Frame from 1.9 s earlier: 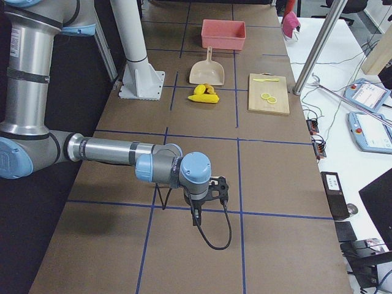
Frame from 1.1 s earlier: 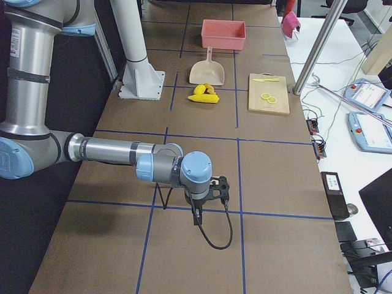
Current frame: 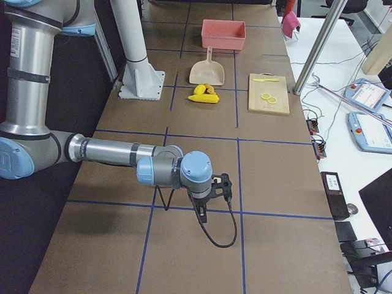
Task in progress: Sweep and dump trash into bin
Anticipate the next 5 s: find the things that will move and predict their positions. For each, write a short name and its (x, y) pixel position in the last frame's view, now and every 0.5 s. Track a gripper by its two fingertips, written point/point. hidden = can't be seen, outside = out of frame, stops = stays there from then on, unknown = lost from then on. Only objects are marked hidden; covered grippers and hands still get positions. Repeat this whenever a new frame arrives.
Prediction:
beige hand brush with black bristles: (200, 182) (200, 182) (200, 182) (200, 182) (200, 182) (200, 181) (200, 180) (203, 173) (205, 166) stops
robot's left gripper: outside outside outside outside outside outside outside outside/(227, 2) (236, 11)/(225, 16) (229, 34)/(216, 36) (218, 49)/(206, 48)
robot's right gripper: (200, 194)/(203, 217) (202, 182)/(205, 204) (202, 155)/(203, 174) (192, 168)/(192, 186) (189, 174)/(189, 190) (187, 178)/(187, 187) (188, 179)/(188, 183) (191, 169)/(191, 174) (193, 165)/(193, 170) stops

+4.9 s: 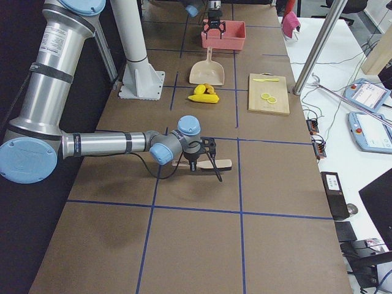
beige hand brush with black bristles: (206, 165) (206, 165) (206, 165) (206, 165) (206, 165) (206, 165) (206, 165) (206, 164) (206, 164) (206, 164) (205, 153)
beige dustpan: (207, 70) (207, 70) (207, 70) (207, 70) (207, 70) (210, 69) (216, 66) (214, 67) (211, 69) (208, 70) (208, 72)
robot's left gripper: (221, 45)/(208, 45) (217, 55)/(204, 54) (217, 61)/(205, 60) (214, 65)/(202, 64) (212, 66)/(203, 65) (214, 66)/(209, 66) (219, 61)/(215, 61) (217, 58)/(212, 58) (210, 62)/(206, 62) (210, 64)/(206, 64) (211, 66)/(206, 66)
robot's right gripper: (194, 165)/(194, 169) (194, 165)/(194, 169) (194, 165)/(194, 169) (193, 165)/(194, 169) (193, 165)/(194, 170) (193, 165)/(194, 170) (193, 165)/(194, 169) (193, 165)/(194, 169) (193, 165)/(194, 169) (194, 164)/(194, 168) (193, 153)/(193, 158)

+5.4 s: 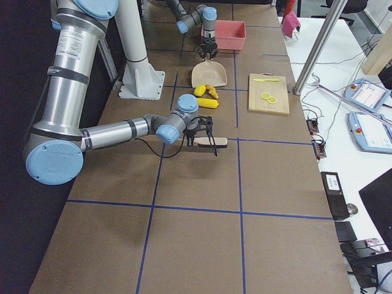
beige hand brush with black bristles: (203, 142) (199, 128) (198, 114) (198, 100) (199, 88) (200, 83) (201, 80) stops
yellow toy corn cob: (203, 103) (203, 103) (204, 97) (204, 91) (204, 83) (205, 76) stops
yellow oval toy potato: (200, 91) (200, 91) (200, 87) (200, 84) (200, 78) (201, 73) (201, 71) stops
tan toy ginger root: (212, 91) (212, 91) (215, 89) (217, 87) (220, 82) (221, 75) stops
robot's right gripper: (191, 140)/(191, 144) (189, 125)/(188, 129) (186, 107)/(186, 110) (188, 93)/(187, 97) (189, 85)/(189, 88) (191, 80)/(190, 83) (191, 77)/(191, 80) stops

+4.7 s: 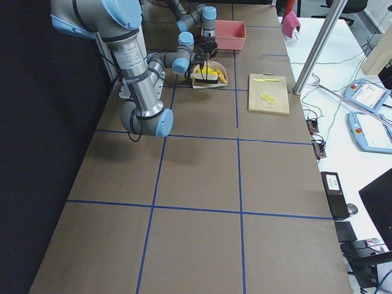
beige hand brush with black bristles: (198, 78) (198, 78) (198, 81) (198, 84) (199, 88) (199, 90) stops
beige dustpan: (209, 73) (209, 73) (210, 72) (211, 72) (214, 69) (220, 60) (230, 47) (239, 34) (244, 25) (246, 19) (247, 13)
yellow toy corn cob: (206, 73) (206, 74) (207, 75) (207, 76) (209, 74) (216, 64) (226, 51) (235, 38) (241, 28) (242, 23) (243, 17)
yellow oval toy potato: (204, 70) (204, 70) (204, 70) (204, 70) (208, 68) (214, 59) (223, 46) (231, 33) (236, 24) (238, 18) (240, 12)
tan toy ginger root: (221, 75) (221, 75) (221, 75) (223, 75) (226, 73) (232, 63) (241, 50) (250, 36) (255, 26) (255, 20) (256, 15)
robot's left gripper: (211, 66)/(207, 67) (211, 66)/(207, 67) (212, 66)/(207, 67) (213, 66)/(208, 66) (214, 64)/(209, 64) (220, 56)/(215, 56) (228, 43)/(224, 43) (237, 30)/(233, 30) (243, 22)/(239, 22) (246, 14)/(242, 14) (248, 10)/(244, 11)
robot's right gripper: (189, 76)/(189, 79) (189, 77)/(189, 80) (188, 80)/(187, 82) (188, 84)/(188, 87) (189, 90)/(188, 92) (189, 91)/(188, 94) stops

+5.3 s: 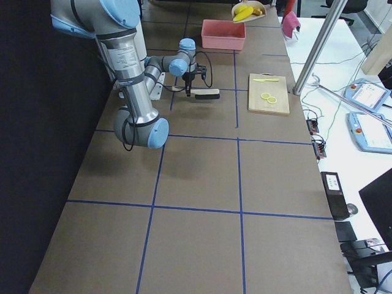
beige dustpan: (248, 10) (246, 11) (243, 11) (241, 11) (239, 9) (236, 7) (235, 7) (234, 7) (237, 8) (240, 10) (236, 27)
yellow toy corn cob: (244, 14) (241, 16) (238, 18) (236, 20) (233, 24) (230, 28) (231, 31) (233, 34) (235, 35) (235, 36) hidden
yellow oval toy potato: (241, 9) (239, 10) (237, 11) (235, 12) (231, 13) (227, 14) (226, 22) (226, 32) (225, 35) (225, 35) hidden
tan toy ginger root: (257, 12) (254, 13) (251, 15) (249, 17) (246, 21) (243, 25) hidden hidden hidden hidden hidden
robot's left gripper: (247, 9)/(243, 10) (246, 8)/(242, 9) (245, 10)/(241, 11) (244, 10)/(240, 10) (242, 8)/(238, 8) (242, 1)/(238, 1) outside (241, 0)/outside (240, 4)/(236, 4) (242, 5)/(238, 5) (239, 21)/(234, 21)

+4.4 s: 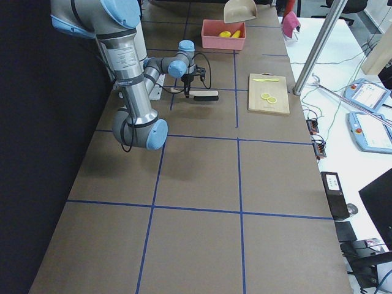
beige dustpan: (240, 9) (236, 25) (230, 41) (220, 58) (211, 69) (207, 74) stops
robot's left gripper: (242, 5)/(238, 5) (239, 19)/(235, 19) (231, 39)/(227, 39) (221, 56)/(216, 56) (212, 66)/(207, 66) (212, 68)/(204, 68) (214, 66)/(204, 66) (221, 55)/(208, 56) (235, 38)/(223, 42) (241, 22)/(231, 28) (237, 9)/(230, 14)

